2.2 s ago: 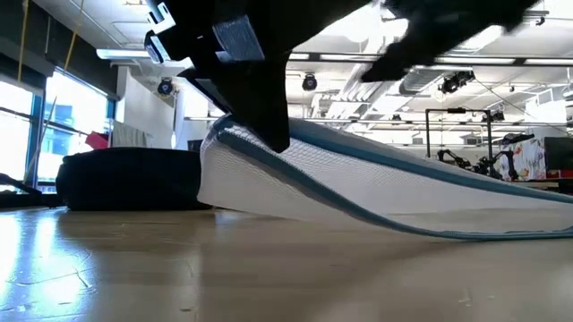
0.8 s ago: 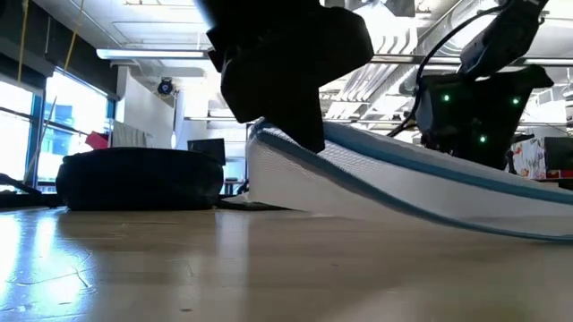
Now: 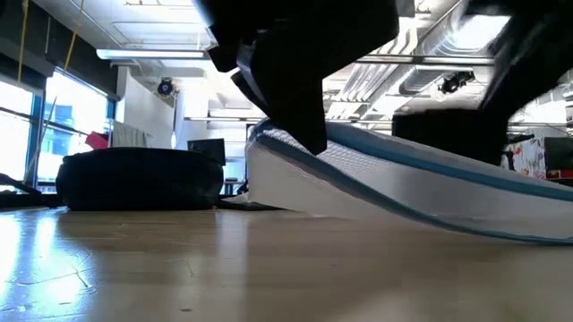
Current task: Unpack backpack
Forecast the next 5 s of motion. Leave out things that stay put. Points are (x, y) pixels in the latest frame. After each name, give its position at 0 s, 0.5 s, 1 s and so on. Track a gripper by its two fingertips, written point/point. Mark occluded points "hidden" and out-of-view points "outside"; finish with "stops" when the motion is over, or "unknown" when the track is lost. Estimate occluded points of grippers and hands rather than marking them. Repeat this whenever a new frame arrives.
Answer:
white mesh pouch with blue zipper: (408, 185) (414, 184) (425, 182) (434, 174) (434, 174) (429, 176) (427, 177) (427, 177) (421, 178) (411, 179) (414, 179)
flat black case: (448, 141) (515, 152) (501, 132) (430, 177) (430, 199) (420, 199) (406, 201) (411, 203) (397, 204) (360, 204) (352, 205)
robot's left gripper: (322, 125)/(322, 125) (341, 121)/(341, 121) (370, 109)/(370, 109) (399, 92)/(399, 92) (391, 99)/(391, 99) (381, 105)/(381, 105) (385, 103)/(385, 103) (385, 103)/(385, 103) (386, 103)/(386, 103) (389, 102)/(389, 102) (395, 106)/(395, 106)
robot's right gripper: (480, 127)/(479, 127) outside outside (463, 142)/(455, 135) (538, 139)/(483, 115) outside (417, 189)/(415, 187) (463, 194)/(460, 192) (498, 167)/(494, 165) (396, 178)/(396, 178) (498, 100)/(498, 100)

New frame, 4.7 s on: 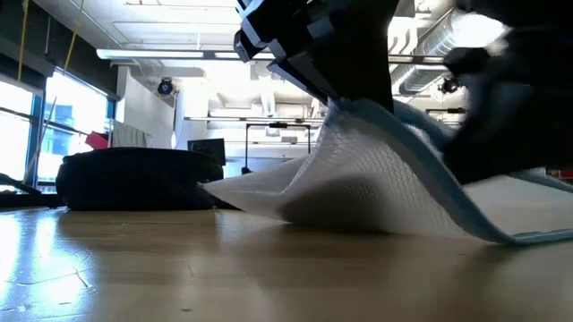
white mesh pouch with blue zipper: (407, 179) (419, 179) (419, 182) (420, 182) (430, 181) (432, 179) (433, 175) (434, 172) (396, 174) (358, 176) (323, 184)
flat black case: (345, 204) (356, 206) (356, 207) (359, 207) (374, 208) (378, 208) (382, 208) (387, 208) (367, 207) (348, 206) (311, 208)
robot's left gripper: (389, 103)/(389, 103) (404, 101)/(404, 101) (393, 115)/(393, 115) (395, 119)/(395, 119) (427, 105)/(427, 105) (430, 101)/(430, 101) (426, 97)/(426, 97) (418, 84)/(418, 84) (439, 55)/(439, 55) (443, 58)/(443, 58) (373, 117)/(373, 117)
robot's right gripper: (433, 188)/(433, 188) (456, 38)/(456, 38) (360, 123)/(360, 121) (336, 182)/(337, 175) (338, 201)/(336, 196) (346, 210)/(344, 208) (383, 173)/(376, 172) outside/(567, 93) (469, 166)/(438, 165) (395, 174)/(391, 168) (425, 94)/(412, 95)

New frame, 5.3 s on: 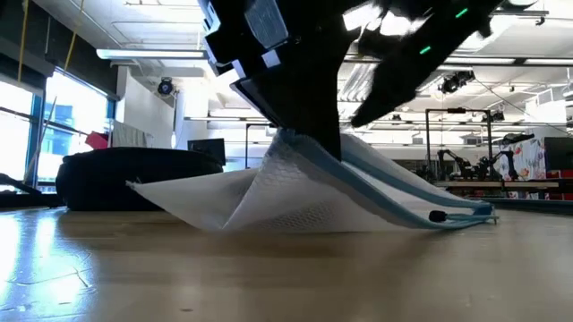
white mesh pouch with blue zipper: (313, 190) (313, 190) (328, 188) (342, 186) (352, 173) (346, 171) (336, 172) (336, 182) (336, 189) (335, 191) (342, 193)
flat black case: (291, 209) (291, 209) (306, 208) (320, 207) (333, 203) (334, 202) (331, 202) (313, 201) (305, 198) stops
purple snack packet: hidden hidden hidden hidden (456, 136) hidden hidden (383, 188) (367, 193) stops
robot's left gripper: (336, 137)/(336, 137) (336, 137)/(336, 137) (337, 135)/(337, 135) (341, 127)/(341, 127) (351, 88)/(351, 88) (379, 61)/(379, 61) (357, 75)/(357, 75) (321, 116)/(321, 116) (259, 144)/(259, 144) (240, 148)/(240, 148) (252, 151)/(252, 151)
robot's right gripper: (350, 127)/(353, 128) (331, 210)/(340, 208) (329, 215)/(334, 214) (390, 171)/(390, 171) (545, 119)/(545, 119) (391, 165)/(391, 164) (390, 160)/(377, 165) (424, 45)/(400, 67) (324, 134)/(332, 136) (301, 177)/(309, 178) (291, 184)/(302, 185)

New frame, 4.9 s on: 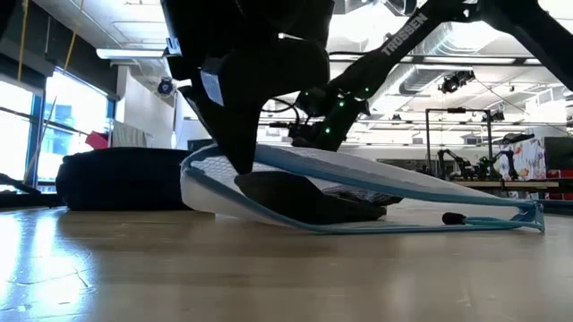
white mesh pouch with blue zipper: (340, 192) (347, 194) (349, 194) (349, 193) (347, 189) (345, 184) (336, 180) (325, 176) (318, 174) stops
purple snack packet: (362, 196) (369, 195) (372, 194) (373, 194) (374, 193) (376, 192) hidden hidden hidden hidden (374, 203)
small pale printed box: hidden hidden hidden hidden hidden (414, 106) (401, 120) (385, 137) (369, 154) (350, 169) (332, 184)
robot's left gripper: (246, 150)/(246, 150) (270, 155)/(270, 155) (273, 155)/(273, 155) (274, 154)/(274, 154) (277, 146)/(277, 146) (270, 128)/(270, 128) (296, 97)/(296, 97) (314, 87)/(314, 87) (314, 86)/(314, 86) (310, 90)/(310, 90) (254, 97)/(254, 97)
robot's right gripper: (292, 186)/(304, 187) (286, 195)/(299, 198) (288, 200)/(305, 199) (292, 206)/(307, 205) (314, 195)/(324, 192) (386, 120)/(385, 127) outside/(501, 120) (329, 140)/(326, 152) (297, 139)/(314, 146) (449, 38)/(392, 51) (352, 103)/(359, 104)

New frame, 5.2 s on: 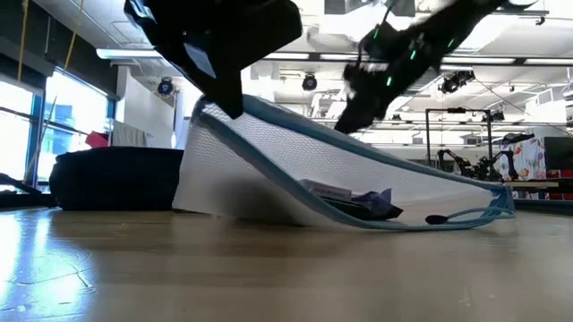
white mesh pouch with blue zipper: (318, 174) (322, 176) (322, 177) (324, 176) (331, 170) (330, 170) (324, 171) (321, 177) (319, 182) (319, 184) (325, 178)
purple snack packet: (374, 203) (374, 204) (374, 204) (377, 204) (387, 205) hidden hidden hidden (390, 206) stops
small pale printed box: (324, 191) (326, 191) (326, 191) (328, 191) (338, 192) hidden hidden hidden (340, 194) (341, 194) (345, 193)
white USB charger: hidden hidden hidden hidden (452, 94) hidden hidden hidden (295, 183) stops
robot's left gripper: (236, 95)/(236, 95) (245, 103)/(245, 103) (247, 107)/(247, 107) (244, 104)/(244, 104) (286, 74)/(286, 74) (318, 69)/(318, 69) (309, 74)/(309, 74) (226, 116)/(226, 116) (215, 119)/(215, 119) (217, 119)/(217, 119) (237, 105)/(237, 105)
robot's right gripper: (332, 133)/(339, 136) (327, 196)/(333, 195) (339, 204)/(341, 204) (338, 156)/(336, 160) (505, 126)/(461, 142) (309, 150)/(307, 157) (396, 121)/(350, 146) (347, 86)/(338, 88) (281, 188)/(292, 188) (291, 209)/(297, 206) (362, 119)/(362, 119)

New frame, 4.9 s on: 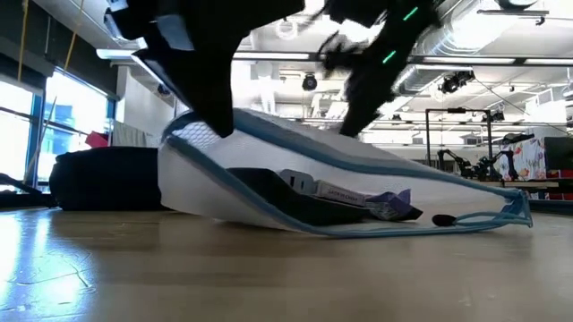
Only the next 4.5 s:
white mesh pouch with blue zipper: (322, 181) (336, 167) (345, 167) (343, 167) (333, 174) (325, 182) (317, 189) (316, 183) (314, 178) (313, 176)
flat black case: (303, 197) (309, 199) (326, 197) (331, 197) (321, 197) (307, 199) (295, 199) stops
purple snack packet: (391, 205) (403, 205) hidden hidden hidden hidden (393, 206) (389, 205) (385, 204) (383, 204)
small pale printed box: (342, 193) (358, 194) hidden hidden hidden hidden (345, 196) (340, 194) (335, 191) (333, 191)
green cable in clear bag: hidden (492, 46) (390, 123) (333, 161) (310, 171) (289, 179) (272, 186) (267, 183) (262, 181) (260, 180)
robot's left gripper: (228, 111)/(228, 111) (291, 72)/(291, 72) (342, 52)/(342, 52) (345, 62)/(345, 62) (299, 83)/(299, 83) (233, 115)/(233, 115) (199, 132)/(209, 146) (319, 110)/(347, 114) (401, 107)/(436, 110) (414, 83)/(443, 86)
robot's right gripper: (340, 144)/(340, 144) (513, 48)/(513, 48) (366, 156)/(366, 156) (336, 141)/(330, 144) (452, 99)/(394, 119) (560, 161)/(487, 147) (506, 213)/(463, 181) (457, 215)/(442, 200) (431, 150)/(431, 150) (431, 152)/(431, 152)

